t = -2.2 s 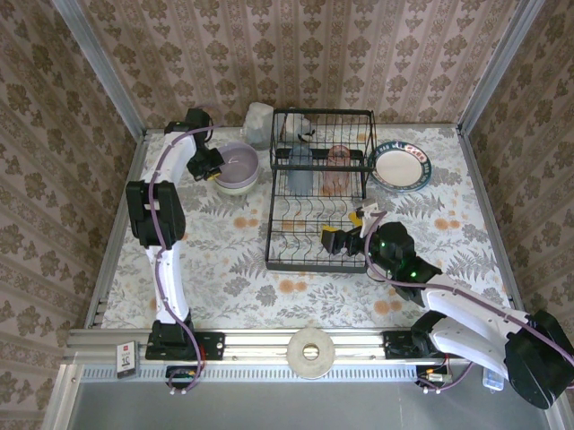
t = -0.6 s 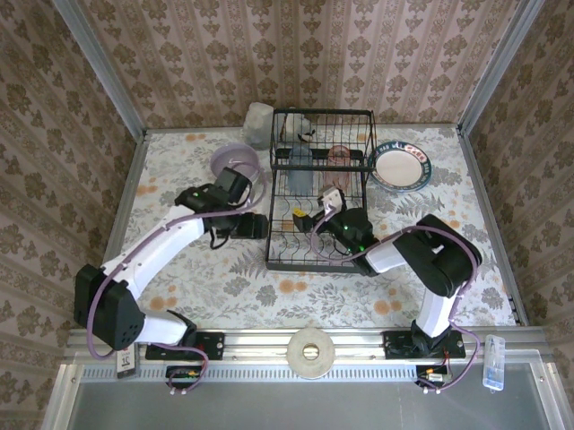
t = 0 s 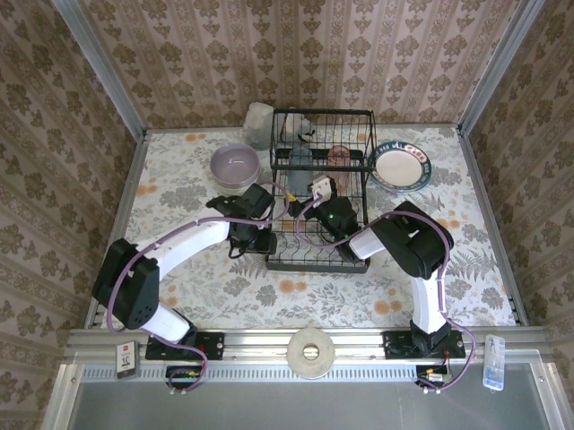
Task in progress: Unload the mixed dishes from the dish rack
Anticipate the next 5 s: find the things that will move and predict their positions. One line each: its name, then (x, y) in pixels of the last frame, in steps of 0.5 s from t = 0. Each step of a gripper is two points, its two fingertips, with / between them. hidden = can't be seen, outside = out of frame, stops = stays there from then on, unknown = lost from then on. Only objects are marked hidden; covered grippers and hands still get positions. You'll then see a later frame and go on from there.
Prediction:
blue translucent cup: (300, 170) (300, 170) (300, 170) (301, 169) (301, 171) (301, 175) (300, 180) (305, 189) (317, 195) (340, 197) (372, 202)
robot's left gripper: (260, 248)/(273, 248) (269, 254)/(271, 254) (270, 254)/(270, 254) (270, 255)/(270, 255) (270, 255)/(270, 255) (270, 255)/(270, 255) (270, 255)/(270, 255) (270, 254)/(270, 254) (268, 249)/(274, 250) (259, 228)/(281, 233) (267, 211)/(296, 220)
robot's right gripper: (288, 192)/(315, 178) (289, 181)/(317, 170) (288, 173)/(317, 164) (289, 168)/(319, 160) (293, 164)/(316, 159) (293, 167)/(312, 161) (293, 178)/(311, 171) (298, 191)/(315, 184) (310, 193)/(328, 186) (335, 193)/(355, 188) (372, 191)/(391, 194)

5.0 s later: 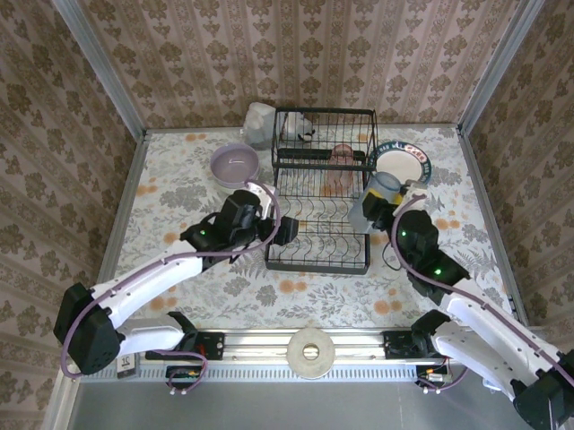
blue translucent cup: (372, 202) (383, 200) (370, 203) (364, 205) (364, 205) (354, 204) (303, 202) (251, 200) (222, 205) (231, 215) (237, 202)
robot's left gripper: (267, 211)/(296, 220) (295, 202)/(318, 221) (325, 195)/(336, 220) (336, 195)/(345, 215) (346, 203)/(351, 211) (346, 203)/(346, 203) (325, 196)/(326, 196) (246, 188)/(247, 188) (192, 214)/(193, 213) (218, 214)/(218, 214) (223, 199)/(224, 199)
robot's right gripper: (372, 191)/(392, 194) (394, 185)/(404, 196) (386, 188)/(389, 202) (381, 190)/(382, 205) (381, 190)/(380, 204) (380, 188)/(378, 204) (385, 182)/(384, 205) (396, 166)/(410, 187) (354, 162)/(382, 166) (311, 209)/(340, 199) (313, 239)/(340, 223)

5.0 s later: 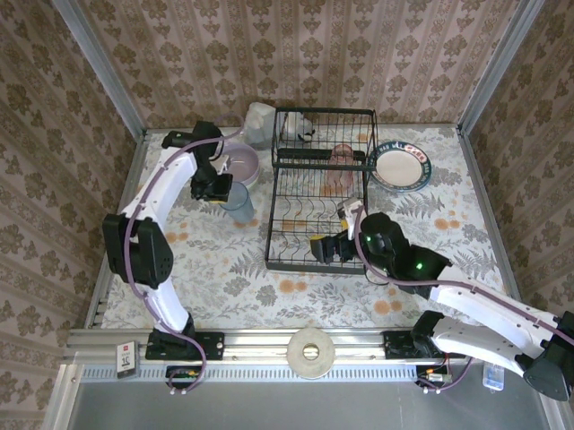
robot's left gripper: (223, 200)/(224, 200) (224, 195)/(224, 195) (222, 197)/(225, 197) (215, 194)/(230, 195) (193, 165)/(227, 165) (206, 170)/(232, 162) (258, 202)/(271, 196) (271, 238)/(292, 240) (263, 249)/(280, 250) (264, 254)/(275, 255) (270, 255)/(270, 256)
robot's right gripper: (313, 238)/(340, 222) (318, 241)/(346, 226) (319, 240)/(347, 227) (319, 240)/(347, 227) (321, 235)/(351, 224) (325, 231)/(355, 219) (332, 231)/(363, 219) (337, 237)/(368, 223) (333, 228)/(364, 215) (326, 203)/(356, 193) (323, 187)/(352, 180)

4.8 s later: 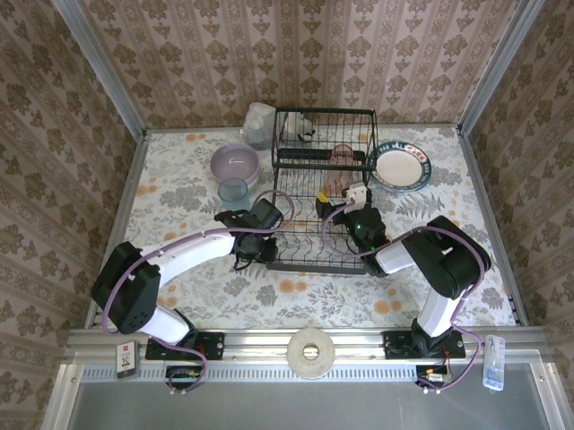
pink translucent cup: (340, 169) (340, 169) (341, 169) (344, 169) (348, 166) (352, 163) (346, 167) (340, 172) (338, 181) (339, 189) (340, 197)
robot's left gripper: (268, 256)/(273, 256) (270, 256)/(270, 256) (270, 256)/(271, 256) (272, 257)/(273, 257) (276, 255)/(276, 255) (277, 254)/(277, 254) (276, 255)/(276, 255) (276, 255)/(276, 255) (276, 255)/(276, 255) (276, 255)/(276, 255) (274, 247)/(288, 250)
robot's right gripper: (322, 193)/(352, 185) (323, 181)/(352, 175) (324, 171)/(355, 168) (330, 164)/(360, 164) (340, 156)/(365, 162) (344, 154)/(364, 160) (341, 159)/(360, 162) (332, 168)/(350, 168) (326, 183)/(344, 181) (329, 196)/(347, 193) (333, 200)/(351, 197)

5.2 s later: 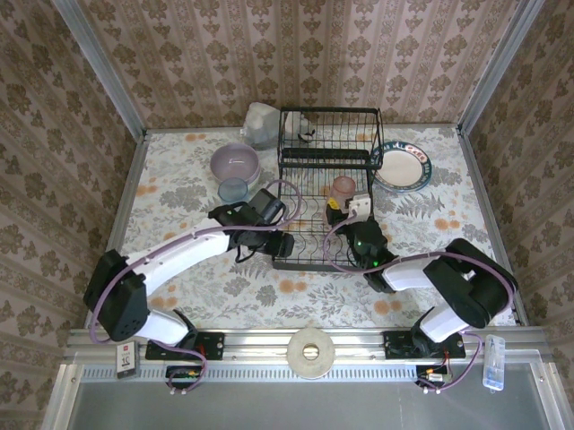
pink translucent cup: (340, 201) (352, 197) (367, 201) (370, 202) (367, 203) (364, 205) (365, 205) (366, 204) (360, 199) (332, 186) (267, 174)
robot's left gripper: (272, 242)/(290, 246) (273, 227)/(291, 233) (290, 217)/(312, 235) (309, 210)/(327, 234) (321, 201)/(336, 224) (330, 198)/(340, 212) (335, 196)/(342, 204) (343, 202)/(343, 202) (337, 197)/(337, 197) (312, 186)/(313, 186) (227, 173)/(228, 173)
robot's right gripper: (334, 198)/(352, 195) (349, 192)/(366, 192) (371, 193)/(385, 199) (381, 193)/(389, 202) (379, 193)/(382, 204) (378, 194)/(379, 205) (378, 194)/(378, 206) (379, 195)/(379, 206) (381, 192)/(382, 210) (399, 188)/(408, 203) (394, 186)/(414, 196)

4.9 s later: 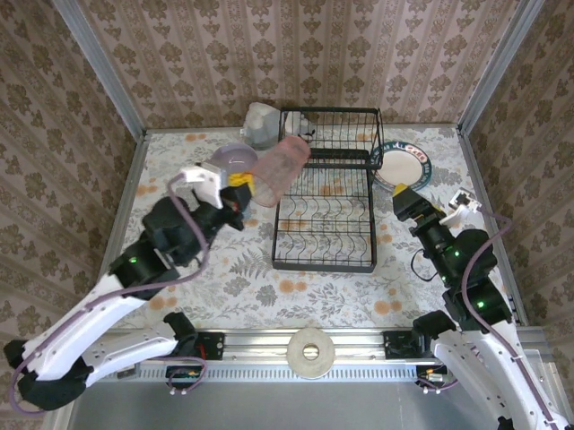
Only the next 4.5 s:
blue translucent cup: (235, 201) (235, 201) (235, 201) (235, 201) (235, 201) (235, 201) (240, 203) (258, 209) stops
pink translucent cup: (277, 171) (227, 186) (215, 186) (225, 181) (228, 181) (229, 183) (237, 190) (255, 196) stops
robot's left gripper: (246, 175)/(246, 175) (187, 187)/(187, 188) (196, 183)/(196, 183) (207, 178)/(207, 178) (210, 177)/(210, 177) (212, 177)/(212, 177) (220, 185)/(220, 185) (243, 188)/(243, 188) (241, 183)/(250, 184) (223, 161)/(257, 165)
robot's right gripper: (399, 186)/(416, 197) (363, 194)/(392, 189) (343, 222)/(373, 203) (344, 234)/(373, 214) (342, 240)/(370, 219) (341, 243)/(369, 222) (341, 244)/(369, 223) (346, 242)/(374, 223) (350, 241)/(379, 224) (357, 235)/(388, 220)

